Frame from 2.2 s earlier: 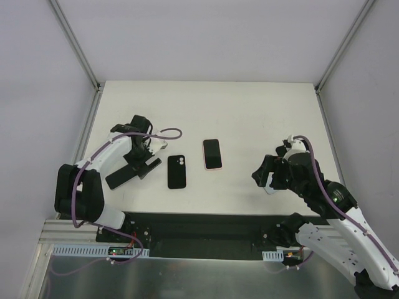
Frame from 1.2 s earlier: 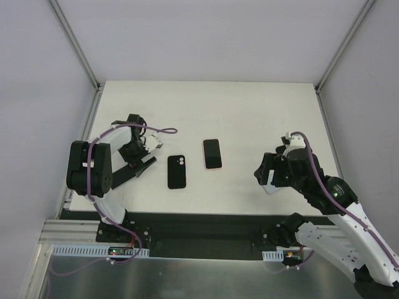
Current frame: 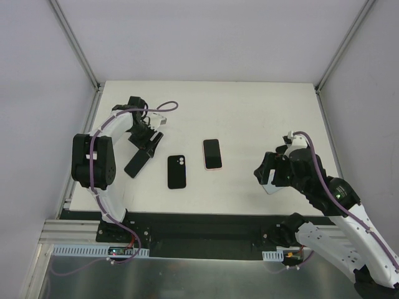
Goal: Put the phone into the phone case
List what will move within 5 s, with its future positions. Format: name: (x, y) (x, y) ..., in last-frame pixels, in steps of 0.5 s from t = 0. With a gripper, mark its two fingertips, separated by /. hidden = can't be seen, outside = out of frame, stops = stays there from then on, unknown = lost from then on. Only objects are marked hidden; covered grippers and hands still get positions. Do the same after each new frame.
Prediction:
black phone: (138, 163) (152, 166) (159, 169) (164, 169) (167, 170) (173, 170) (177, 169) stops
robot's left gripper: (143, 148)/(153, 156) (153, 152)/(163, 155) (157, 153)/(167, 151) (161, 157)/(171, 152) (163, 159)/(172, 153) (157, 152)/(171, 147) (140, 140)/(155, 137) (161, 166)/(161, 166) (162, 173)/(163, 173) (167, 170)/(168, 170) (163, 170)/(164, 170)
robot's right gripper: (256, 172)/(276, 171) (233, 170)/(248, 171) (184, 171)/(196, 169) (172, 178)/(184, 176) (171, 176)/(173, 176) (173, 177)/(173, 177) (184, 175)/(185, 175) (185, 173)/(185, 173) (184, 173)/(184, 173) (182, 174)/(183, 174) (184, 175)/(186, 174)

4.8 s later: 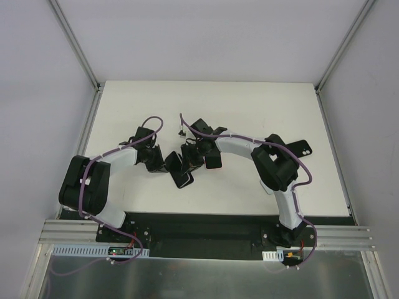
black phone: (178, 169) (180, 170) (182, 170) (181, 171) (179, 172) (178, 173) (180, 174) (183, 174) (183, 174) (189, 169) (195, 164)
black phone case: (178, 171) (180, 171) (182, 171) (181, 171) (179, 172) (178, 173) (180, 174) (183, 174) (183, 174) (189, 169) (195, 164)
robot's left gripper: (166, 170)/(167, 170) (158, 166)/(164, 164) (165, 168)/(172, 165) (168, 171)/(175, 168) (170, 172)/(175, 170) (171, 172)/(173, 171) (173, 172)/(175, 171) (175, 172)/(177, 171) (175, 173)/(177, 172) (176, 168)/(182, 164) (190, 166)/(192, 164)
robot's right gripper: (182, 174)/(183, 174) (186, 174)/(193, 173) (192, 170)/(198, 168) (191, 173)/(193, 173) (184, 179)/(189, 179) (182, 179)/(188, 180) (181, 177)/(188, 180) (183, 176)/(187, 179) (186, 178)/(186, 178) (194, 169)/(194, 169) (199, 170)/(199, 170)

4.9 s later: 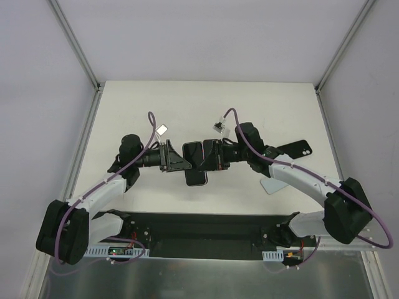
black phone: (195, 164) (198, 166) (198, 164) (198, 162) (195, 174) (195, 179) (195, 180) (196, 176) (196, 172) (192, 161) (194, 153)
black phone case: (195, 164) (198, 166) (198, 164) (198, 162) (195, 174) (195, 179) (195, 180) (196, 176) (196, 172) (192, 161) (194, 153)
robot's left gripper: (188, 166)/(191, 165) (197, 165)/(197, 165) (198, 164)/(198, 164) (198, 164)/(198, 164) (195, 175)/(195, 175) (195, 179)/(194, 179) (195, 180)/(195, 180) (196, 176)/(196, 177) (197, 173)/(197, 173) (191, 160)/(192, 160) (194, 149)/(195, 148)
robot's right gripper: (199, 169)/(199, 169) (200, 176)/(204, 175) (207, 185)/(208, 184) (207, 181)/(208, 181) (204, 163)/(210, 161) (201, 163)/(206, 162) (205, 164)/(205, 164) (203, 173)/(206, 171) (203, 178)/(204, 178) (217, 176)/(233, 174) (231, 178)/(248, 176)

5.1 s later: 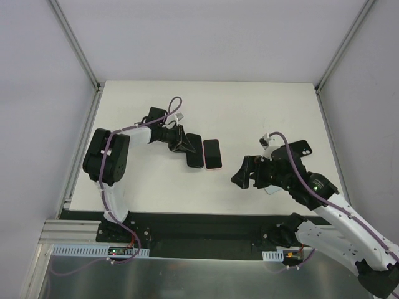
black phone case: (294, 151) (294, 151) (294, 151) hidden (294, 151) (294, 151) (293, 149) (280, 150) (249, 163) (229, 180) (230, 184)
robot's left gripper: (194, 150)/(195, 150) (191, 155)/(196, 152) (180, 149)/(188, 145) (167, 141)/(183, 142) (158, 156)/(176, 157) (158, 155)/(176, 156) (157, 154)/(175, 156) (156, 154)/(175, 155) stops
robot's right gripper: (233, 179)/(250, 176) (236, 178)/(255, 176) (240, 175)/(260, 173) (263, 165)/(284, 174) (289, 165)/(305, 181) (294, 158)/(300, 165) (295, 157)/(295, 157) (292, 147)/(292, 147) (255, 169)/(255, 169) (238, 183)/(238, 183) (237, 184)/(251, 184)

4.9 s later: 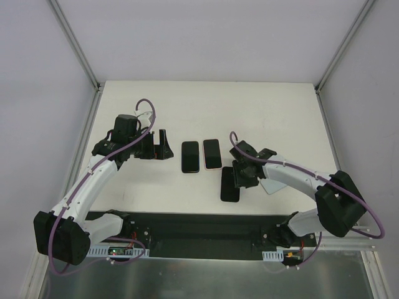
light blue phone: (278, 181) (278, 181) (278, 181) (278, 181) (278, 180) (277, 179) (275, 179) (268, 175) (259, 170) (251, 165) (243, 166)
robot's left gripper: (154, 153)/(173, 154) (154, 153)/(173, 154) (154, 153)/(173, 154) (154, 153)/(173, 154) (154, 153)/(173, 154) (154, 153)/(173, 154) (154, 153)/(173, 154) (170, 151)/(188, 153) (202, 149)/(216, 150) (219, 145)/(231, 144) (228, 151)/(237, 150)
robot's right gripper: (237, 186)/(245, 186) (249, 171)/(270, 178) (272, 166)/(288, 181) (271, 172)/(284, 188) (272, 172)/(283, 189) (271, 173)/(279, 187) (269, 175)/(279, 186) (259, 175)/(273, 181) (251, 170)/(264, 174) (243, 167)/(255, 168) (236, 169)/(248, 169)

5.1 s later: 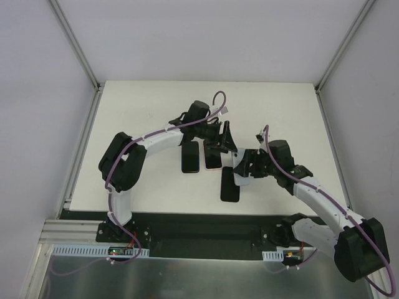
light blue phone: (241, 166) (239, 168) (240, 168) (237, 165) (233, 156) (235, 156) (236, 158) (235, 168) (241, 179) (240, 182) (233, 182)
robot's left gripper: (229, 151)/(237, 150) (235, 151)/(237, 150) (235, 152)/(236, 151) (229, 149)/(230, 148) (227, 140)/(228, 139) (225, 141)/(226, 140) (221, 144)/(228, 138) (202, 134)/(216, 126) (198, 164)/(199, 164) (210, 180)/(210, 180) (215, 189)/(216, 189)
robot's right gripper: (235, 170)/(247, 169) (233, 171)/(244, 170) (234, 170)/(249, 169) (235, 166)/(250, 161) (230, 161)/(239, 155) (234, 159)/(236, 156) (235, 158)/(235, 158) (241, 169)/(241, 169) (243, 183)/(244, 183) (239, 183)/(240, 184) (235, 183)/(236, 183)

